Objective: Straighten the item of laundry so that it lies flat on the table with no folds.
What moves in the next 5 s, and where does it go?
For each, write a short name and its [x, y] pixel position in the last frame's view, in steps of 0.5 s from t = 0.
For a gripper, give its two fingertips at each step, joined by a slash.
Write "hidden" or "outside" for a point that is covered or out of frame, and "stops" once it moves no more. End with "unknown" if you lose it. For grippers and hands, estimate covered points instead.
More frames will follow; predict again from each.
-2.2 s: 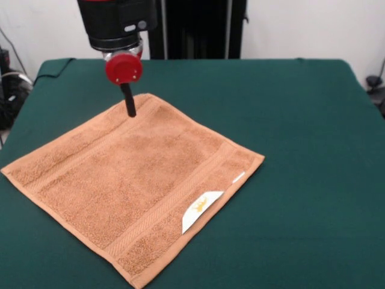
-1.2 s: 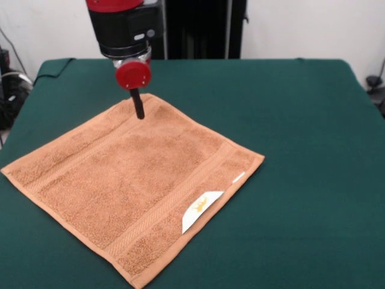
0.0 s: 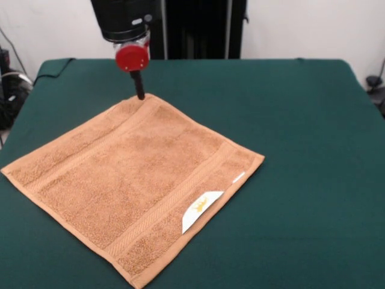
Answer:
gripper: [140, 96]/[138, 84] [115, 99]/[115, 88] [111, 113]/[111, 102] [119, 118]/[118, 107] [119, 118]/[119, 107] [128, 119]/[127, 108] [139, 121]/[137, 110] [139, 121]/[137, 111] [144, 121]/[141, 110] [138, 111]/[131, 100] [114, 110]/[106, 99]

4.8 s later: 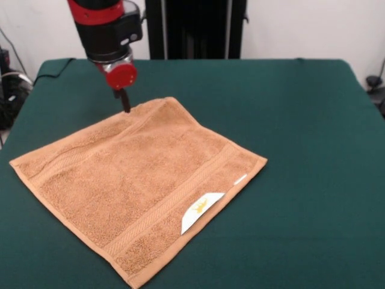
orange towel: [140, 179] [140, 179] [140, 179] [140, 179] [140, 179] [140, 179] [140, 179] [140, 179] [140, 179] [136, 178] [121, 177]
gripper: [130, 109]/[123, 98] [110, 110]/[102, 99] [107, 111]/[100, 100] [112, 117]/[109, 112] [117, 115]/[117, 115] [119, 116]/[119, 116] [129, 128]/[129, 128] [131, 131]/[131, 131] [131, 131]/[131, 131] [129, 130]/[129, 130] [102, 129]/[102, 129]

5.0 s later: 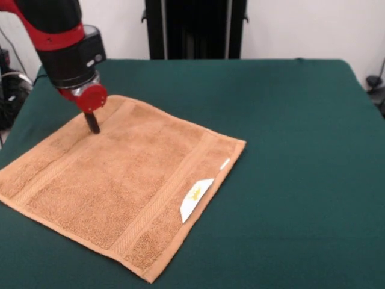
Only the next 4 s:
orange towel: [120, 177] [107, 176] stops
gripper: [92, 130]/[92, 130] [74, 131]/[74, 131] [78, 132]/[78, 132] [88, 136]/[77, 128] [88, 137]/[76, 128] [75, 120]/[63, 111] [67, 61]/[53, 52] [8, 33]/outside outside

